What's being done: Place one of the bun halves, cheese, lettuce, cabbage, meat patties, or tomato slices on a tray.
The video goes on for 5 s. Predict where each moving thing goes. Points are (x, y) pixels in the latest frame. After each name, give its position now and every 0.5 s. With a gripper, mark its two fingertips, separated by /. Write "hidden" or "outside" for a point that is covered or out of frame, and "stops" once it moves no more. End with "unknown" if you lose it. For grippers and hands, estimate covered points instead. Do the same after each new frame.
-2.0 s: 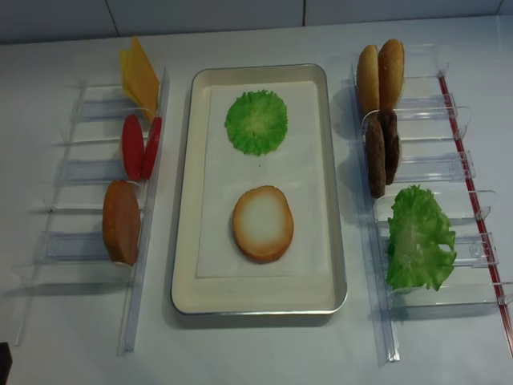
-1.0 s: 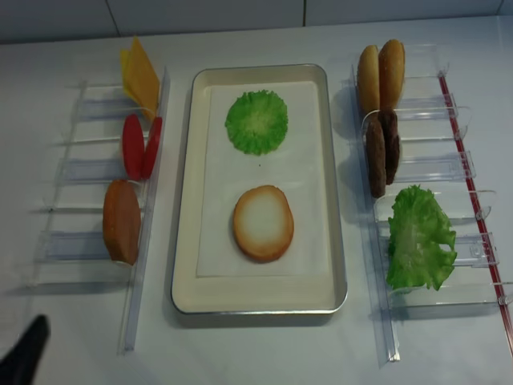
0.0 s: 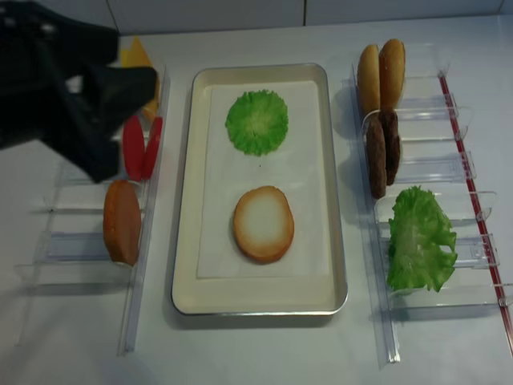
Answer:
red tomato slice: (151, 148) (151, 148) (151, 148) (151, 148) (151, 148) (151, 148) (148, 147) hidden (189, 151) (213, 187) (235, 203)
black robot gripper: (117, 43)/(155, 79) (153, 106)/(184, 120) (145, 127)/(175, 131) (143, 136)/(172, 140) (145, 142)/(168, 146) (148, 143)/(162, 145) (148, 139)/(155, 141) (160, 131)/(167, 133) (184, 149)/(191, 151) (207, 183)/(216, 186) (236, 204)/(250, 206)

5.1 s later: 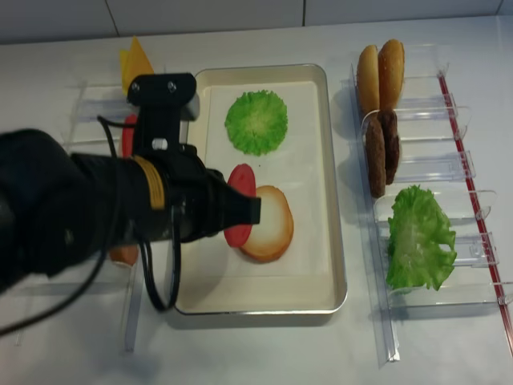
red tomato slice: (240, 205) (258, 177) (263, 198) (269, 198) (268, 205) (265, 208) (262, 216) stops
black robot gripper: (244, 208)/(258, 210) (241, 173)/(245, 167) (246, 190)/(250, 183) (251, 191)/(256, 184) (252, 197)/(256, 191) (249, 201)/(253, 195) (245, 211)/(251, 205) (238, 203)/(255, 191) (222, 183)/(242, 180) (176, 153)/(202, 147) (122, 143)/(155, 144)

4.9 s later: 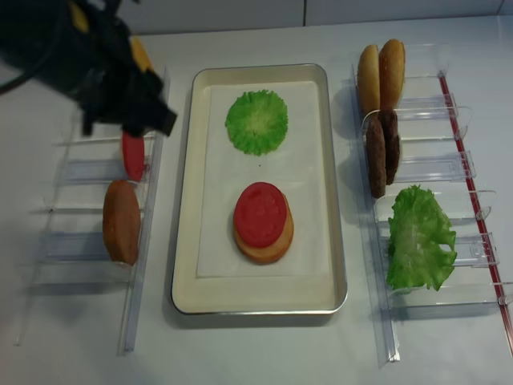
black robot gripper: (142, 130)/(172, 123) (59, 182)/(102, 212) (23, 298)/(68, 331) (10, 343)/(55, 376) (5, 343)/(52, 373) (4, 343)/(46, 367) (22, 350)/(27, 351) stops

